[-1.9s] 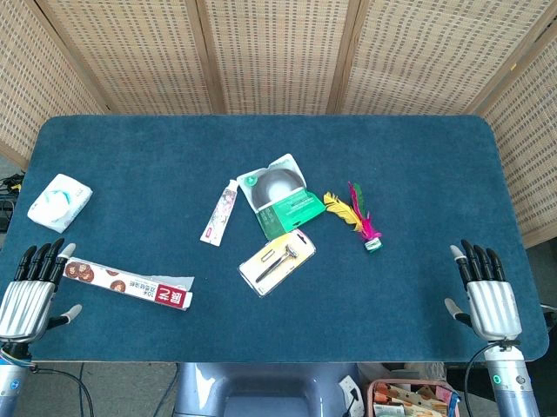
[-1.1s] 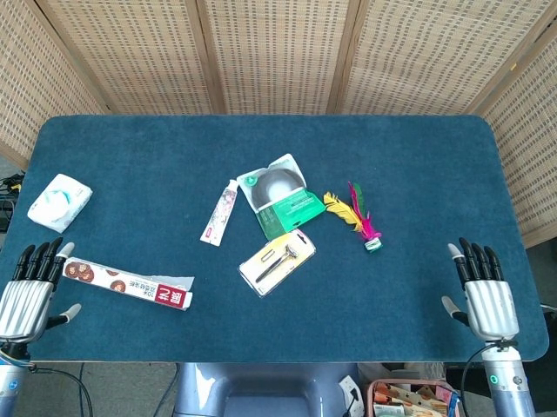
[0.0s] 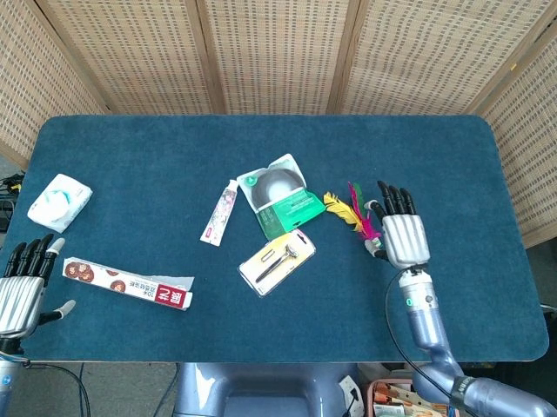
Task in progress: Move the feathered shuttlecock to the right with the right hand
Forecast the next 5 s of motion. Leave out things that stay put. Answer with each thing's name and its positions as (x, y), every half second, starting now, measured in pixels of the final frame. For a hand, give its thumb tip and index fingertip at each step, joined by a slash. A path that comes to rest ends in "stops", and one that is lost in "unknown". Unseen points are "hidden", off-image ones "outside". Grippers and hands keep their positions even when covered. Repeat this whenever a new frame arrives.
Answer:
colourful feathered shuttlecock: (357, 216) (357, 216) (357, 216) (357, 216) (357, 216) (357, 216) (357, 216) (358, 216) (358, 216) (359, 215) (355, 203)
right robot hand: (366, 242)/(366, 205) (335, 221)/(341, 188) (343, 212)/(352, 180) (346, 206)/(359, 178) (345, 206)/(357, 181) (346, 204)/(355, 186) (348, 204)/(356, 190) (350, 203)/(355, 194) (351, 202)/(354, 196) (351, 201)/(354, 195) (349, 193)/(352, 189)

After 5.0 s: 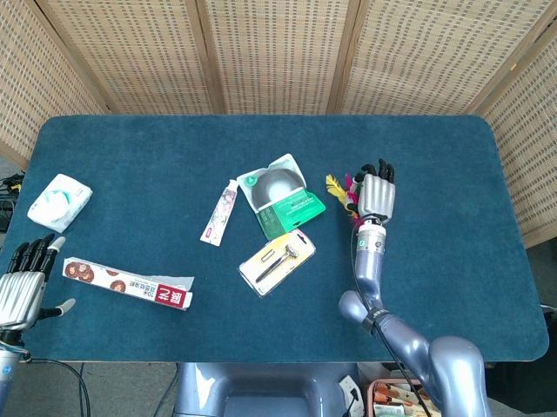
colourful feathered shuttlecock: (355, 203) (378, 189) (405, 182) (415, 191) (414, 198) (416, 204) (419, 216) (420, 223) (424, 225) (429, 232) (430, 238)
left robot hand: (74, 301)/(64, 238) (77, 302)/(69, 241) (80, 304)/(73, 242) (81, 304)/(74, 242) (81, 305)/(75, 243) (82, 305)/(75, 244) (82, 307)/(75, 245) (82, 308)/(75, 245) (82, 308)/(74, 245) (81, 307)/(72, 244) (77, 306)/(69, 244)
right robot hand: (349, 193)/(352, 189) (378, 183)/(383, 181) (407, 180)/(412, 180) (418, 190)/(423, 190) (417, 199)/(422, 199) (418, 207)/(424, 206) (421, 219)/(427, 219) (420, 227)/(428, 226) (419, 232)/(449, 214) (421, 237)/(468, 205) (432, 253)/(465, 210)

